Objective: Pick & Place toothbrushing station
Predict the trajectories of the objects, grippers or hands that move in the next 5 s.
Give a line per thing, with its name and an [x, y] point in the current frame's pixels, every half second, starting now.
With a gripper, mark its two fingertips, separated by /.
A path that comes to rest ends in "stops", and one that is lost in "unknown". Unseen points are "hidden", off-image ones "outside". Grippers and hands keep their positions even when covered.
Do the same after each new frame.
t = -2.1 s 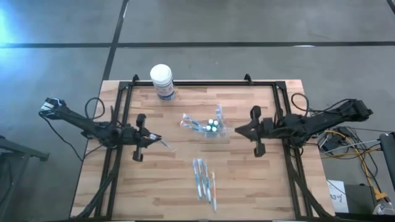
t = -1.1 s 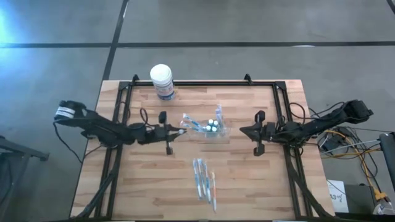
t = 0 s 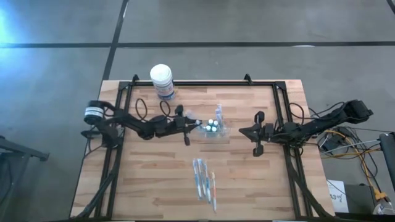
wrapped pale toothbrush: [200, 127] [198, 125] [196, 122] stops
robot's left gripper: [202, 120]/[203, 121] [201, 119]/[202, 123] [197, 114]/[199, 120] [190, 117]/[190, 118] [192, 120]/[192, 120] [184, 121]/[184, 123] [159, 124]/[159, 125] [152, 126]/[152, 126] [155, 130]/[155, 130] [155, 130]/[155, 131] [155, 139]/[155, 139]
robot's right gripper: [239, 130]/[239, 130] [239, 130]/[239, 130] [239, 130]/[239, 130] [239, 130]/[239, 130] [239, 130]/[239, 130] [239, 130]/[239, 130] [239, 131]/[239, 131] [238, 131]/[238, 131] [232, 135]/[232, 135] [223, 159]/[223, 158] [212, 179]/[213, 179]

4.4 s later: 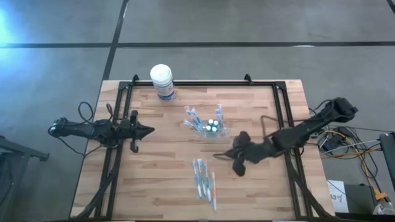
wrapped orange toothbrush: [214, 192] [214, 192] [214, 192] [214, 192] [214, 191] [216, 189] [220, 183] [219, 181] [218, 175] [221, 156] [230, 135]
robot's left gripper: [155, 130]/[155, 130] [155, 138]/[155, 138] [155, 139]/[155, 140] stops
robot's right gripper: [224, 154]/[224, 154] [214, 176]/[214, 176] [212, 184]/[216, 180] [210, 186]/[217, 182] [215, 185]/[218, 182] [219, 180]/[219, 180] [217, 177]/[217, 177] [217, 173]/[217, 173] [207, 174]/[207, 174] [218, 154]/[218, 154] [230, 130]/[230, 130]

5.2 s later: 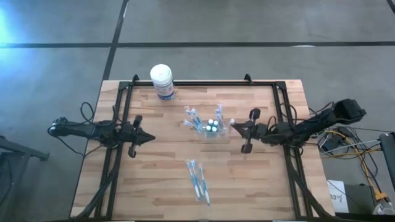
wrapped orange toothbrush: [233, 128] [227, 124] [222, 122] stops
robot's right gripper: [231, 125]/[231, 125] [228, 119]/[228, 119] [224, 119]/[224, 119] [223, 119]/[223, 119] [223, 121]/[223, 121] [224, 121]/[225, 119] [237, 123]/[238, 119] [238, 140]/[238, 139] [237, 146]/[237, 146] [237, 147]/[237, 147] [228, 154]/[228, 154]

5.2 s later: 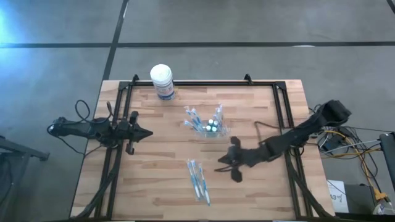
wrapped blue toothbrush: [204, 184] [204, 184] [205, 184] [205, 184] [205, 184] [206, 183] [207, 182] [208, 180] [210, 177] [211, 173] [217, 163]
robot's right gripper: [219, 160]/[219, 160] [208, 171]/[210, 168] [200, 176]/[204, 170] [201, 177]/[204, 171] [205, 176]/[208, 170] [210, 173]/[212, 169] [208, 174]/[211, 170] [207, 179]/[212, 172] [212, 176]/[213, 173] [214, 171]/[214, 170] [215, 155]/[215, 154]

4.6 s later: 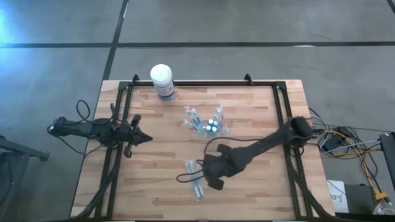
wrapped blue toothbrush: [212, 173] [218, 161] [215, 157] [213, 152] [211, 150] [211, 150] [211, 150] [211, 150] [211, 150] [208, 149] [196, 143]
robot's left gripper: [153, 139]/[153, 140] [155, 140]/[154, 140] [156, 136]/[156, 136] [162, 134]/[162, 136] [176, 133]/[176, 140] [186, 136]/[185, 143] [201, 138]/[201, 146] [208, 145]/[207, 153] [209, 147]/[209, 152] [209, 149]/[209, 150] [202, 144]/[202, 145]
robot's right gripper: [213, 168]/[213, 168] [214, 158]/[214, 157] [212, 152]/[212, 152] [209, 149]/[209, 148] [209, 149]/[209, 149] [210, 149]/[209, 149] [210, 149]/[209, 148] [210, 148]/[210, 148] [210, 148]/[210, 147] [210, 150]/[210, 148] [211, 152]/[210, 144]

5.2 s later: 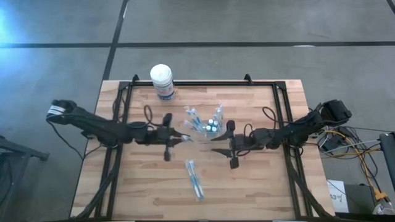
wrapped blue toothbrush: [191, 141] [184, 134] [191, 130] [198, 129] [200, 129] [200, 128] [197, 126] stops
robot's left gripper: [192, 137]/[192, 138] [179, 128]/[179, 128] [191, 123]/[191, 123] [199, 124]/[199, 124] [201, 125]/[201, 126] [201, 126]/[201, 126] [197, 124]/[199, 129] [189, 123]/[190, 128] [172, 134]/[172, 140] [162, 140]/[162, 140] [151, 137]/[151, 138]
robot's right gripper: [212, 149]/[211, 141] [214, 153]/[214, 148] [215, 150]/[215, 150] [215, 150]/[215, 150] [215, 150]/[215, 150] [215, 150]/[215, 150] [215, 150]/[215, 150] [215, 150]/[215, 150] [215, 151]/[215, 151] [212, 159]/[212, 159] [210, 157]/[210, 157]

